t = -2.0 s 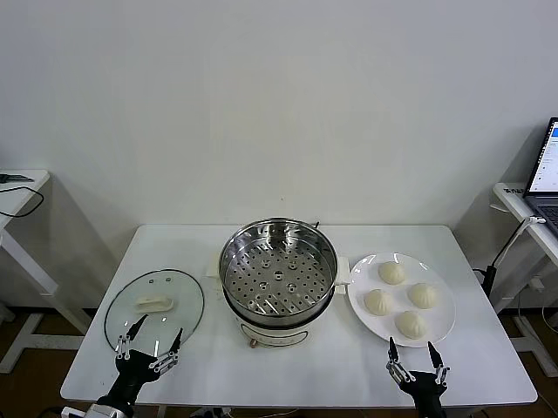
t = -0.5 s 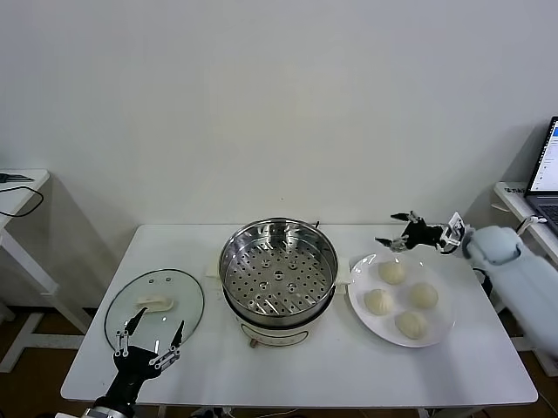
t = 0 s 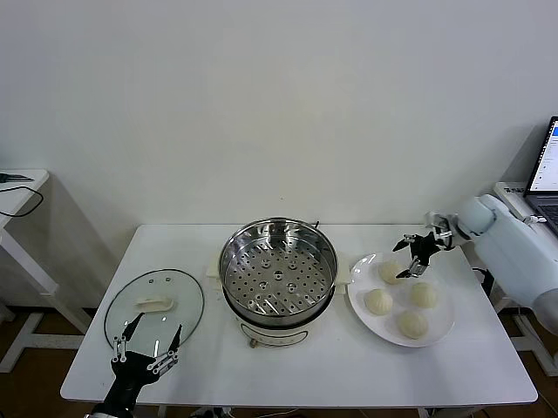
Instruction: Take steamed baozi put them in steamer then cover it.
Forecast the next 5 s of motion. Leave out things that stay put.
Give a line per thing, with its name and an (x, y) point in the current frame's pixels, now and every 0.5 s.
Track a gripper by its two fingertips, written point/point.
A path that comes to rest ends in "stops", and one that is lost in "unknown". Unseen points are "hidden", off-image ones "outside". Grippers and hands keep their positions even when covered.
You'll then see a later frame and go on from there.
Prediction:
white baozi: (391, 273) (391, 273) (390, 269) (379, 253) (331, 233) (295, 229) (280, 244) (277, 249) stops
robot's right gripper: (399, 255)/(402, 281) (395, 259)/(402, 285) (396, 261)/(403, 282) (382, 232)/(393, 254) (319, 204)/(342, 220) (282, 228)/(309, 236) (271, 244)/(297, 247) (266, 244)/(298, 248) (311, 208)/(337, 229) (380, 245)/(395, 273) (388, 280)/(398, 308)

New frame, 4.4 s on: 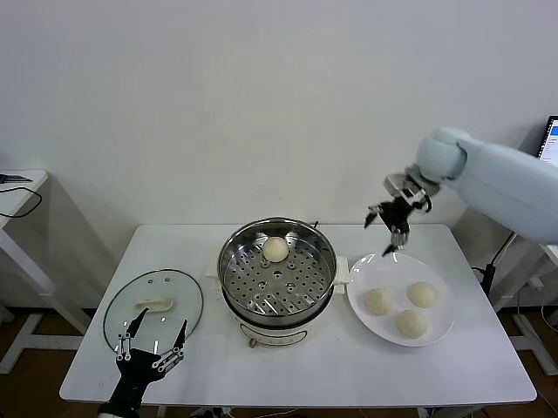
white baozi: (378, 301) (378, 301) (377, 301) (377, 300) (370, 260) (330, 264) (289, 269) (249, 273) (249, 278) stops
robot's right gripper: (375, 234)/(390, 262) (389, 276)/(400, 304) (380, 287)/(389, 315) (378, 290)/(385, 313) (367, 250)/(377, 272) (309, 222)/(322, 243) (261, 245)/(274, 266) (250, 263)/(263, 284) (246, 263)/(262, 290) (288, 236)/(307, 264) (385, 253)/(403, 282)

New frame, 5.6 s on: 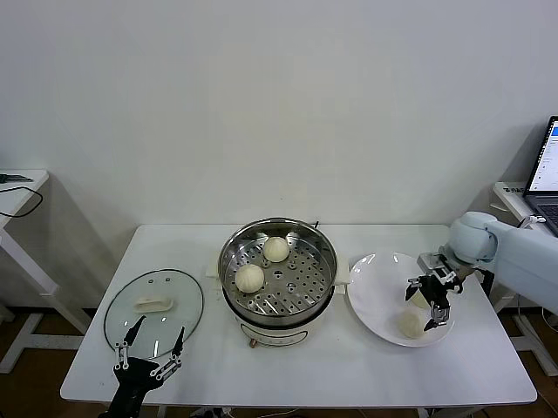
white baozi: (412, 324) (412, 324) (410, 322) (380, 265) (321, 250) (288, 270) (285, 291) (287, 298) stops
robot's right gripper: (412, 301)/(429, 331) (410, 307)/(426, 337) (408, 311)/(422, 336) (383, 260)/(399, 283) (305, 228)/(332, 241) (276, 272)/(306, 272) (275, 296)/(304, 289) (276, 302)/(306, 293) (276, 295)/(309, 286) (316, 228)/(347, 244) (410, 233)/(426, 261)

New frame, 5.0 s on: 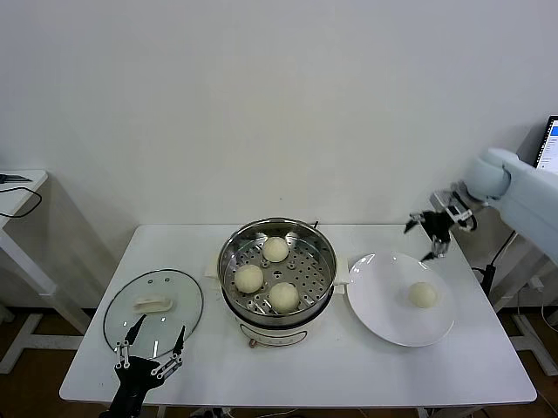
white baozi: (423, 295) (423, 295) (422, 294) (404, 280) (359, 245) (317, 242) (307, 256) (306, 265) stops
robot's left gripper: (143, 317)/(184, 328) (141, 319)/(182, 330) (140, 321)/(181, 331) (142, 320)/(183, 330) (146, 317)/(187, 328) (145, 316)/(186, 328) (142, 316)/(183, 327) (141, 317)/(182, 327) (140, 316)/(182, 327) (136, 307)/(178, 318) (129, 284)/(170, 297)
robot's right gripper: (410, 233)/(426, 261) (426, 273)/(437, 301) (423, 283)/(432, 309) (419, 274)/(429, 296) (374, 224)/(387, 245) (317, 234)/(331, 255) (304, 247)/(318, 268) (306, 258)/(320, 278) (304, 253)/(321, 279) (281, 218)/(291, 251) (336, 142)/(311, 170)

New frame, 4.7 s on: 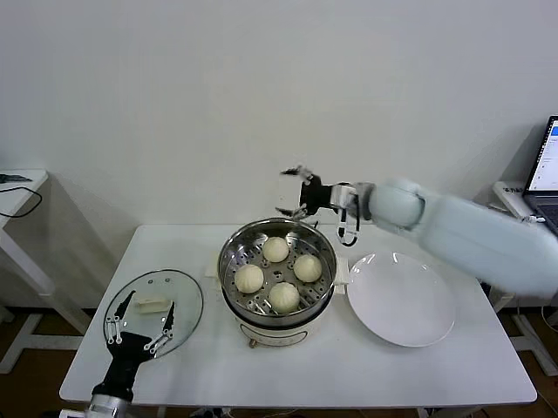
glass lid with white handle: (154, 313) (154, 313) (154, 313) (154, 313) (154, 313) (154, 313) (153, 313) (143, 302) (152, 254) (213, 243) (268, 256)
robot's left gripper: (133, 297)/(174, 309) (126, 279)/(166, 292) (132, 288)/(158, 306) (139, 294)/(154, 312) (140, 286)/(152, 303) (143, 279)/(154, 297) (147, 283)/(152, 292) (143, 283)/(145, 285) (120, 225)/(123, 227) (186, 203)/(189, 206) (259, 222)/(261, 225)
robot's right gripper: (283, 181)/(281, 216) (382, 152)/(348, 169) (443, 227)/(407, 225) (449, 273)/(414, 266) (448, 286)/(413, 279) (449, 287)/(413, 280) (451, 282)/(415, 275) (452, 280)/(416, 273) (452, 280)/(416, 273) (450, 286)/(414, 278) (448, 290)/(412, 281)

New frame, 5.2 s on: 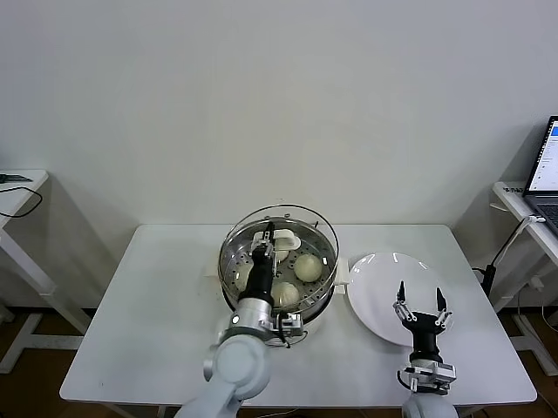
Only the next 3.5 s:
robot's left gripper: (269, 223)/(270, 226) (275, 226)/(276, 229) (276, 230)/(276, 234) (275, 232)/(275, 235) (276, 234)/(276, 238) (273, 231)/(273, 243) (263, 232)/(268, 256) (224, 234)/(247, 260)
robot's right gripper: (444, 291)/(408, 283) (436, 289)/(401, 283) (434, 288)/(399, 282) (432, 288)/(397, 282) (432, 288)/(397, 283) (431, 289)/(396, 283) (430, 285)/(394, 280) (424, 289)/(389, 285)

